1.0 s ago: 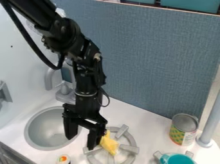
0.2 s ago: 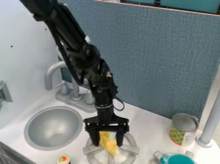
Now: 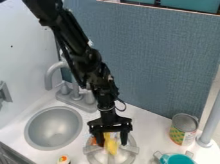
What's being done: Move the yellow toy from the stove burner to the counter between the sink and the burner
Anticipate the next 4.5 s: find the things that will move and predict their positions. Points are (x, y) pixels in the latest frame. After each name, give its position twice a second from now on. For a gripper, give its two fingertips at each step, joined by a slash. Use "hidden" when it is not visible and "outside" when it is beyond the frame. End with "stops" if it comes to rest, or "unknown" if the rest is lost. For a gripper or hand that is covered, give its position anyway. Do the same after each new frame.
yellow plush toy: (106, 143) (107, 142) (107, 142) (97, 141) (83, 136) (68, 127) (75, 132) (79, 138) (78, 139) (78, 140)
black robot gripper: (101, 146)/(124, 145) (105, 151)/(124, 149) (107, 149)/(114, 149) (95, 145)/(100, 146) (81, 138)/(86, 140) (65, 128)/(70, 130) (70, 137)/(74, 139) (75, 146)/(80, 148) (72, 140)/(84, 146) (81, 135)/(101, 145)

